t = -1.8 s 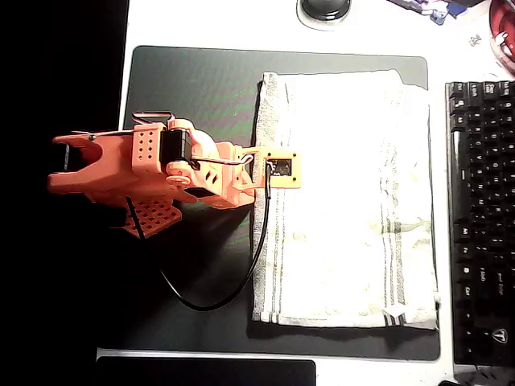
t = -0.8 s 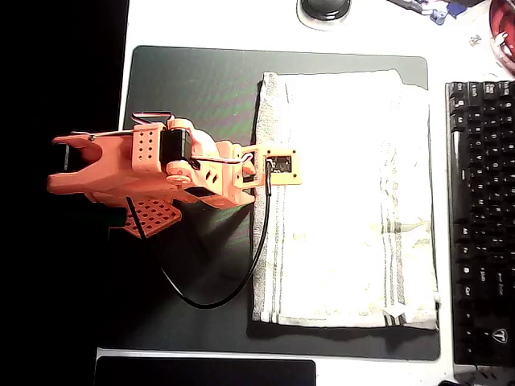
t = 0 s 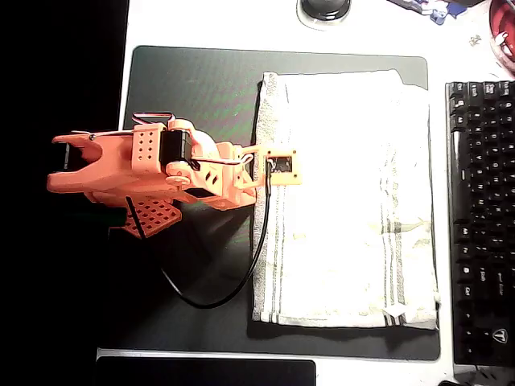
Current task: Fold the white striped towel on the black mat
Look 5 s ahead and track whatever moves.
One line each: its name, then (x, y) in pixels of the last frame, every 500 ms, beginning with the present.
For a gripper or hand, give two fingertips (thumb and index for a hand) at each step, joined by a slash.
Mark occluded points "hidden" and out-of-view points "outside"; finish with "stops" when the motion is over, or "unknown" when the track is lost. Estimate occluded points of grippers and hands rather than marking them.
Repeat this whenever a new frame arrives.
orange robot gripper: (252, 180)/(251, 173) (263, 157)/(261, 150) (289, 115)/(286, 108) (317, 80)/(313, 70) (328, 71)/(325, 56) (330, 78)/(327, 56) (331, 88)/(330, 60) (334, 89)/(332, 67) (337, 79)/(335, 70) (342, 82)/(340, 75) (349, 125)/(349, 118)
human hand: outside outside (37, 335)/(50, 338) (72, 299)/(87, 302) (95, 279)/(111, 282) (102, 274)/(119, 279) (111, 274)/(127, 279) (117, 280)/(132, 283) (105, 291)/(120, 294) (89, 305)/(104, 308) outside

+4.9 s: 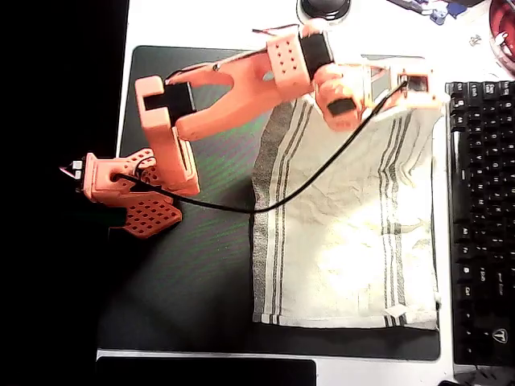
white striped towel: (347, 202) (347, 238) (348, 263) stops
orange robot gripper: (351, 101)/(350, 94) (343, 218)/(344, 212) (328, 296)/(332, 284) (308, 272)/(313, 253) (294, 219)/(297, 201) (286, 209)/(288, 194) (291, 189)/(291, 180) (280, 179)/(279, 171) (269, 170)/(268, 162) (263, 176)/(262, 169) (255, 181)/(254, 174)

